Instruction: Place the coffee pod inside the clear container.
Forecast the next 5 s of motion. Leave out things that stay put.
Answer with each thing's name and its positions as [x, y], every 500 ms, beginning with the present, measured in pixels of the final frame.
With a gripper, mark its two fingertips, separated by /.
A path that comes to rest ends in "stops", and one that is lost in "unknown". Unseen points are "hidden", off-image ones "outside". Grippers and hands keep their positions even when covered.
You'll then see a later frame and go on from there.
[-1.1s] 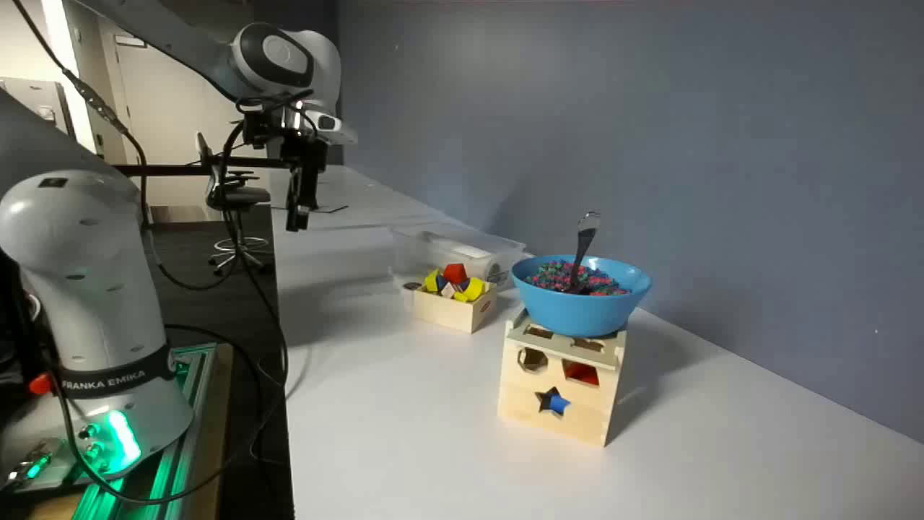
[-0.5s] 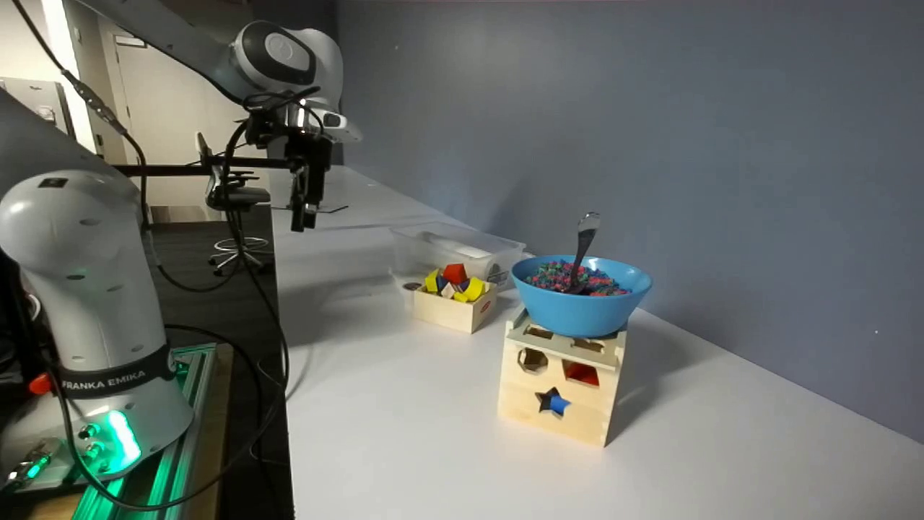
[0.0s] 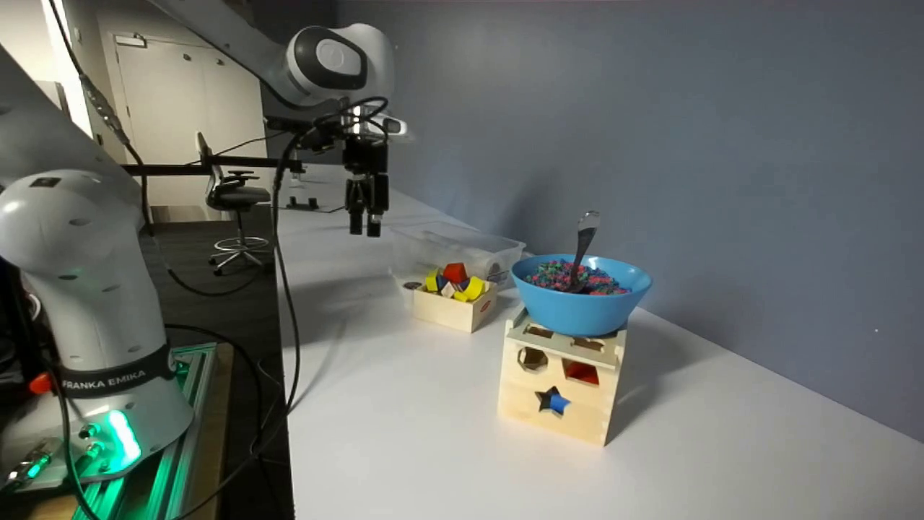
small white coffee pod: [411, 293] [411, 293] [411, 293] [411, 293] [410, 293] [410, 293] [406, 295] [398, 281] [412, 256] [427, 230] [442, 215]
gripper: [373, 236]/[357, 235] [389, 245]/[378, 241] [405, 269]/[403, 256] [408, 288]/[414, 268] [406, 292]/[413, 273] [415, 303]/[422, 283] [410, 304]/[414, 291] [403, 292]/[405, 285] [401, 234]/[399, 230] [442, 210]/[437, 206] [447, 223]/[442, 220]

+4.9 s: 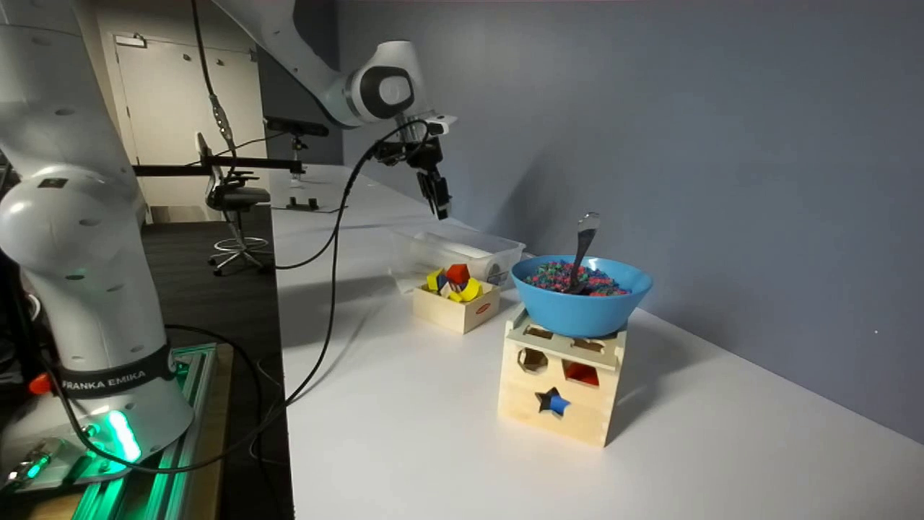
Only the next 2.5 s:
small white coffee pod: [439, 211] [452, 225] [456, 239] hidden hidden hidden
gripper: [444, 219]/[439, 215] [459, 231]/[452, 229] [466, 251]/[457, 248] [457, 257]/[446, 251] [463, 237]/[443, 229] [464, 204]/[445, 205]

